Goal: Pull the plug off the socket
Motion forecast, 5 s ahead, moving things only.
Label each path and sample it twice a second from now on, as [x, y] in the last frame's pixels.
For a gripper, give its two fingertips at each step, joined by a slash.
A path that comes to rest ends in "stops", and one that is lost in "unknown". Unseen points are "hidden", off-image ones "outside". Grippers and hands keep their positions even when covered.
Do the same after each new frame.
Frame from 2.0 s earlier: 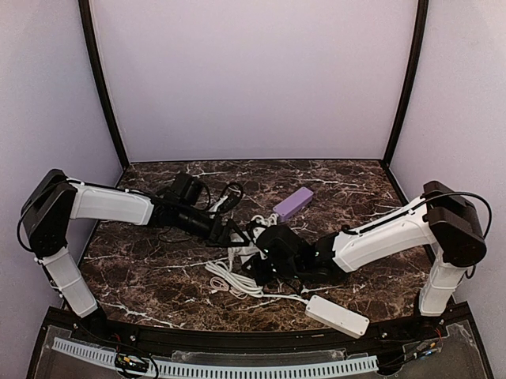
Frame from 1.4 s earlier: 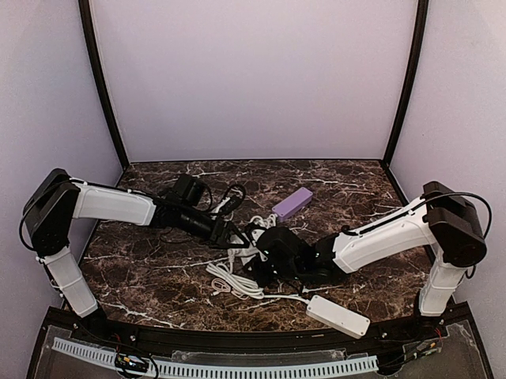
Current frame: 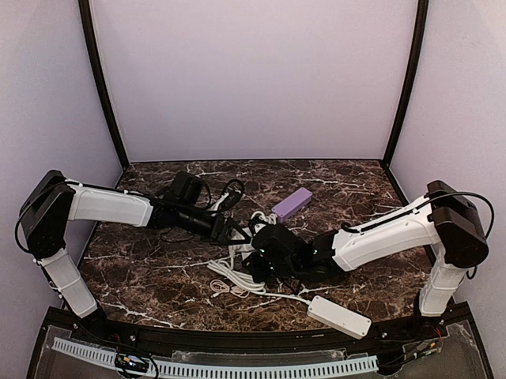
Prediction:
white cube socket adapter: [244, 242] [244, 243] [244, 242] [244, 241] [242, 242] [241, 242] [240, 241] [240, 240] [240, 240] [235, 238] [220, 225]
purple power strip: [292, 204] [292, 204] [292, 204] [292, 204] [291, 204] [290, 205] [289, 205] [289, 205] [288, 206] [285, 206] [276, 197]
white power strip: [339, 317] [339, 317] [339, 317] [339, 317] [338, 317] [338, 317] [338, 317] [338, 318] [338, 318] [334, 318] [312, 315]
robot's left gripper: [240, 240]/[247, 239] [239, 242]/[247, 241] [239, 241]/[247, 240] [239, 241]/[247, 240] [237, 240]/[245, 239] [236, 243]/[243, 241] [235, 240]/[243, 239] [235, 240]/[243, 239] [235, 240]/[243, 238] [232, 239]/[239, 237] [214, 228]/[223, 226]

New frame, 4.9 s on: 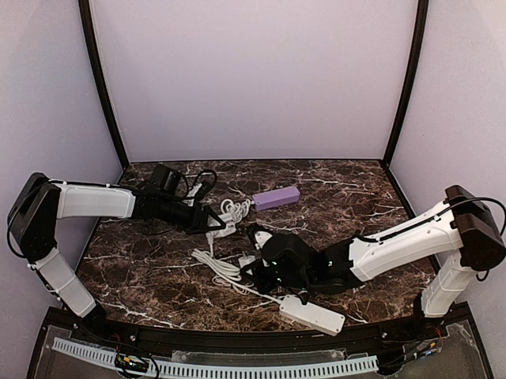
white cube socket adapter: [221, 226] [220, 220] [221, 214] [220, 207] [217, 206] [216, 206] [217, 207] [223, 212] [231, 222] [234, 228] [232, 231]
white charger with pink cable: [247, 263] [273, 235] hidden [372, 227] [371, 232] [371, 236] stops
purple power strip: [276, 197] [273, 197] [271, 194] [267, 193] [263, 193] [261, 193] [261, 194] [264, 195] [271, 199] stops
white power strip: [311, 315] [312, 313] [311, 311] [308, 310] [305, 310] [303, 309] [303, 309] [307, 310] [316, 314] stops
robot's left gripper: [213, 228]/[223, 226] [212, 222]/[221, 221] [212, 216]/[220, 215] [212, 210]/[219, 210] [208, 208]/[215, 208] [207, 208]/[215, 208] [208, 207]/[215, 208] [218, 214]/[224, 217] [226, 225]/[232, 231] [227, 227]/[233, 233] [225, 232]/[232, 238]
robot's right gripper: [247, 269]/[250, 268] [274, 240]/[277, 239] [346, 204]/[349, 205] [368, 228]/[371, 229] [364, 231]/[374, 234] [360, 225]/[383, 234] [358, 205]/[380, 215] [311, 207]/[331, 213] [266, 204]/[285, 212] [252, 212]/[268, 218] [244, 214]/[257, 218]

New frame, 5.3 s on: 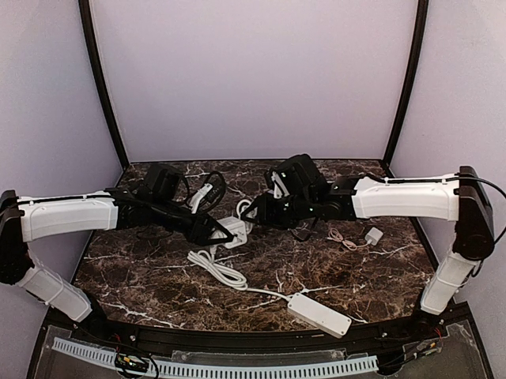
robot's right gripper: [245, 218]/[256, 221] [246, 219]/[255, 222] [247, 221]/[248, 221] [247, 221]/[247, 221] [246, 214]/[246, 214] [254, 213]/[254, 213] [257, 216]/[257, 216] [260, 217]/[260, 217] [259, 216]/[259, 216] [253, 219]/[253, 219] [256, 219]/[256, 219]

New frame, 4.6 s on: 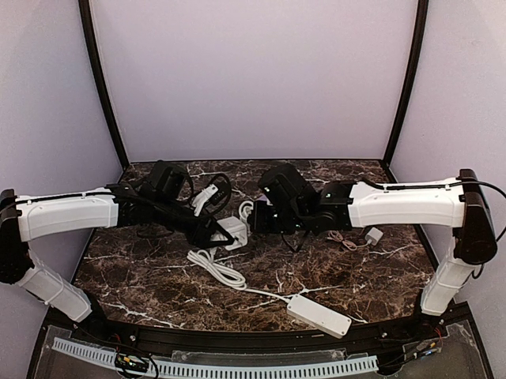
white cube socket adapter: [232, 233] [234, 232] [236, 228] [234, 229] [233, 232] [236, 231] [235, 228] [233, 224] [227, 216] [222, 208] [224, 208]
purple power strip: [272, 200] [274, 199] [278, 197] [274, 198] [270, 198] [270, 198] [277, 195] [281, 194] [289, 194] [300, 193] [300, 193]
white power strip: [319, 316] [319, 316] [319, 316] [319, 316] [320, 316] [322, 316] [323, 317] [321, 316] [315, 313] [309, 310] [308, 310]
robot's left gripper: [225, 231]/[232, 241] [226, 230]/[233, 239] [228, 225]/[235, 235] [226, 227]/[234, 236] [225, 229]/[233, 238] [228, 229]/[235, 238] [228, 226]/[235, 235] [226, 225]/[233, 234] [215, 209]/[222, 213] stops
robot's right gripper: [253, 220]/[253, 220] [257, 219]/[257, 219] [263, 216]/[263, 216] [256, 216]/[256, 216] [253, 215]/[253, 215] [255, 214]/[255, 214] [268, 210]/[268, 210] [278, 214]/[278, 214] [321, 196]/[321, 196] [380, 193]/[380, 193] [354, 193]/[369, 197]

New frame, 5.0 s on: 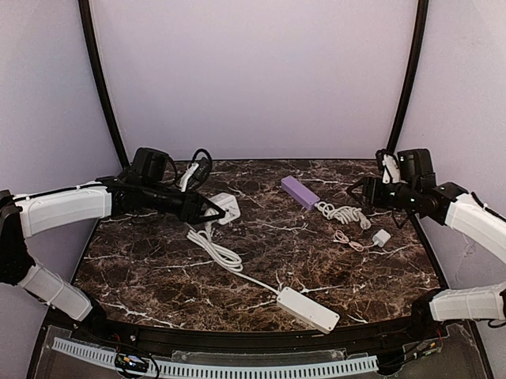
white cube socket adapter: [225, 208] [229, 219] [224, 223] [223, 222] [228, 221] [246, 217] [256, 217] [250, 216] [245, 211] [242, 215] [243, 222]
white power strip: [308, 310] [313, 316] [308, 314] [307, 314] [306, 313] [309, 312] [312, 311] [313, 312] [312, 313] [316, 315] [319, 317]
robot's left gripper: [218, 210]/[224, 214] [222, 216]/[229, 232] [216, 219]/[222, 239] [217, 219]/[223, 239] [213, 211]/[223, 240] [221, 223]/[228, 254] [233, 225]/[238, 243] [232, 222]/[237, 239] [232, 224]/[236, 234] [230, 229]/[232, 235] [230, 238]/[231, 244]
robot's right gripper: [350, 191]/[367, 195] [288, 197]/[308, 202] [231, 208]/[248, 214] [215, 218]/[228, 225] [220, 220]/[226, 223] [247, 209]/[254, 202] [255, 213]/[262, 206] [247, 210]/[253, 206] [242, 207]/[250, 208] [241, 209]/[251, 212] [239, 219]/[247, 219]

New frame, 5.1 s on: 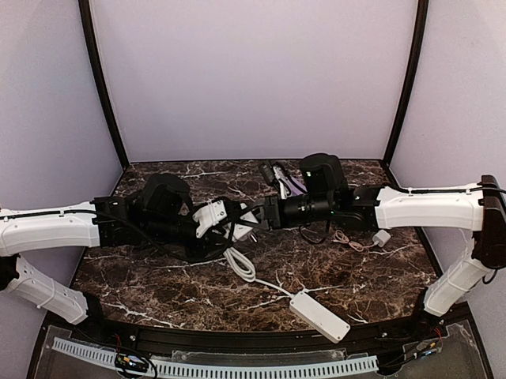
white cube socket adapter: [243, 223] [245, 225] [246, 227] [244, 226] [247, 226] [246, 218] [243, 215] [244, 213] [244, 214] [245, 212] [248, 212]
robot's left gripper: [230, 239]/[231, 244] [230, 241]/[231, 246] [231, 244]/[233, 249] [231, 243]/[233, 248] [233, 244]/[234, 249] [233, 235]/[240, 262] [233, 236]/[238, 250] [232, 236]/[234, 242] [233, 234]/[234, 240] stops
robot's right gripper: [239, 219]/[247, 219] [241, 218]/[251, 220] [241, 221]/[251, 223] [240, 222]/[248, 221] [245, 219]/[255, 223] [242, 213]/[250, 214] [239, 211]/[246, 213] [241, 208]/[248, 210] [243, 209]/[249, 209] [246, 203]/[255, 207] [249, 207]/[255, 208]

